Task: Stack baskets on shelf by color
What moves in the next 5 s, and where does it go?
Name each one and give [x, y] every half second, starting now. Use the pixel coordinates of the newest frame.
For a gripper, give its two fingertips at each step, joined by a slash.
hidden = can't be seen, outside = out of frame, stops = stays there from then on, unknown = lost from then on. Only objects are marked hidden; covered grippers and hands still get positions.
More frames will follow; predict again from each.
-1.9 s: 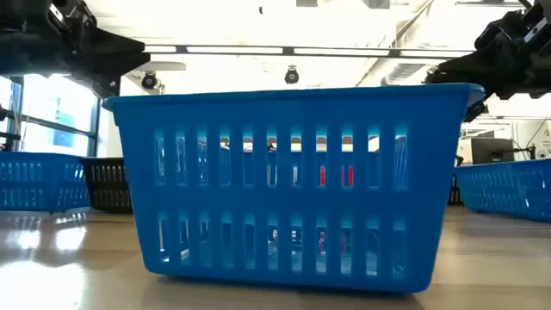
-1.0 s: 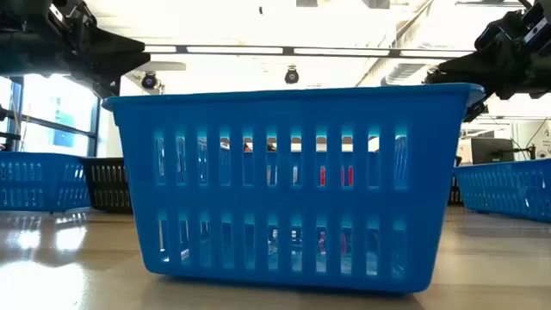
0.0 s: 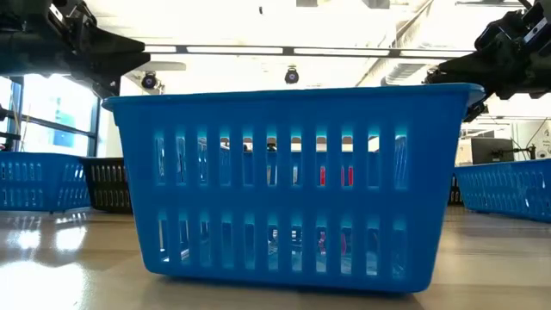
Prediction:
robot's right gripper: [437, 71]/[431, 81] [437, 71]/[430, 81] [437, 70]/[430, 80] [432, 71]/[427, 82] [426, 50]/[422, 62] [434, 16]/[433, 28] [441, 30]/[446, 37] [440, 47]/[448, 51] [452, 89]/[462, 91] [452, 114]/[463, 115] [453, 147]/[463, 146]

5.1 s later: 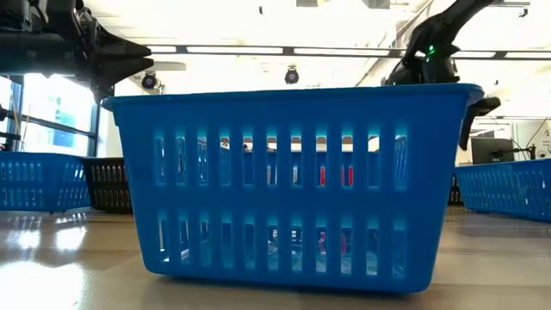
black plastic basket: [432, 183] [432, 183] [432, 183] [443, 183] [458, 180] [455, 153] [440, 115] [410, 64] [380, 62] [361, 75] [354, 92]
robot's right gripper: [452, 151]/[462, 151] [453, 167]/[463, 166] [457, 180]/[467, 178] [467, 185]/[468, 185] [465, 165]/[465, 165] [460, 134]/[460, 134] [452, 109]/[452, 109] [424, 59]/[424, 59] [392, 51]/[392, 51] [374, 77]/[374, 77] [364, 95]/[364, 95]

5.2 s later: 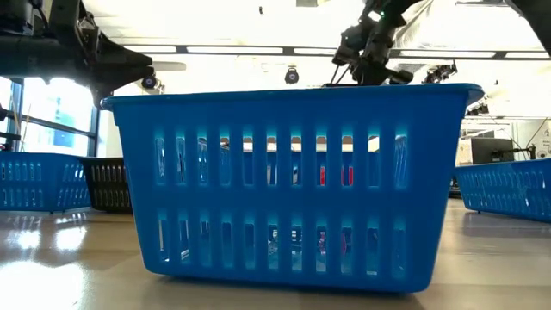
robot's left gripper: [153, 69]/[152, 62] [153, 69]/[152, 62] [153, 69]/[152, 62] [153, 61]/[152, 53] [153, 49]/[150, 32] [145, 33]/[144, 16] [111, 58]/[115, 40] [72, 101]/[88, 91] [60, 127]/[77, 125] [50, 147]/[66, 149] [34, 163]/[49, 169]
robot's right gripper: [361, 101]/[361, 101] [360, 110]/[360, 110] [359, 111]/[365, 112] [366, 100]/[374, 102] [373, 61]/[380, 65] [385, 28]/[392, 33] [385, 27]/[392, 32] [385, 26]/[391, 31] [384, 24]/[390, 30] stops

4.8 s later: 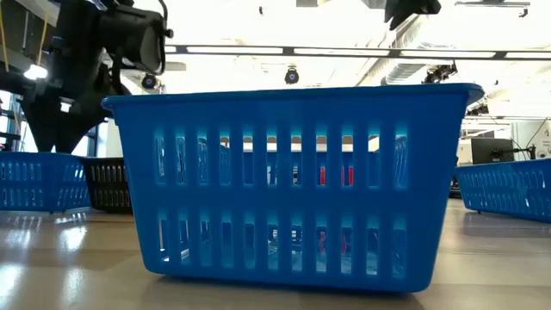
blue plastic basket: [40, 182] [40, 182] [40, 182] [43, 178] [54, 155] [112, 98] [167, 64] [209, 48] [211, 74] [212, 101] [212, 113]
robot's left gripper: [42, 158]/[57, 163] [26, 171]/[40, 178] [24, 176]/[32, 181] [36, 170]/[36, 171] [61, 139]/[61, 139] [99, 100]/[99, 100] [173, 47]/[173, 47] [199, 45]/[200, 45] [207, 79]/[207, 79] [204, 93]/[204, 93] [206, 105]/[207, 104]

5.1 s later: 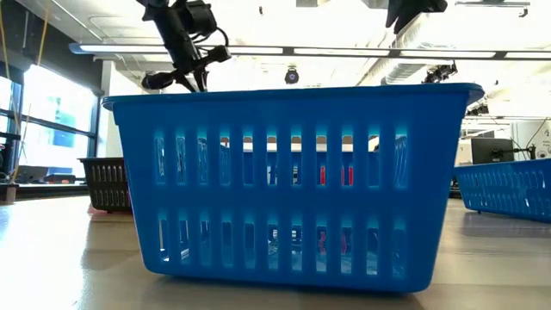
robot's left gripper: [206, 104]/[206, 104] [201, 106]/[204, 105] [196, 100]/[201, 98] [204, 67]/[207, 63] [209, 31]/[210, 25] [199, 16]/[199, 9] outside stops
robot's right gripper: [387, 29]/[393, 33] [387, 29]/[393, 33] [388, 27]/[394, 32] outside/[389, 8] outside outside/[391, 3] [387, 45]/[380, 54] [378, 99]/[370, 104] [373, 147]/[366, 147] [379, 179]/[373, 176] [382, 174]/[382, 174]

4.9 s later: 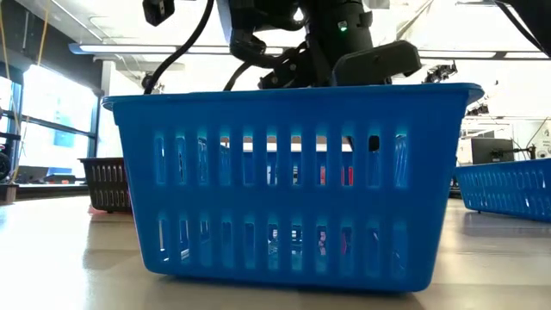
red plastic basket: [344, 207] [366, 167] [334, 67] [281, 33] [271, 22] [278, 42] [284, 61] [290, 81] [288, 92] [286, 104] [285, 109]
robot's left gripper: outside outside outside outside outside [191, 25]/[194, 19] [185, 37]/[188, 33] stops
robot's right gripper: [378, 177]/[378, 177] [371, 115]/[371, 115] [326, 14]/[326, 14] outside outside [283, 17]/[283, 17] [286, 35]/[286, 35] [291, 71]/[291, 71] [290, 90]/[290, 90] [289, 97]/[289, 97] [287, 98]/[287, 98]

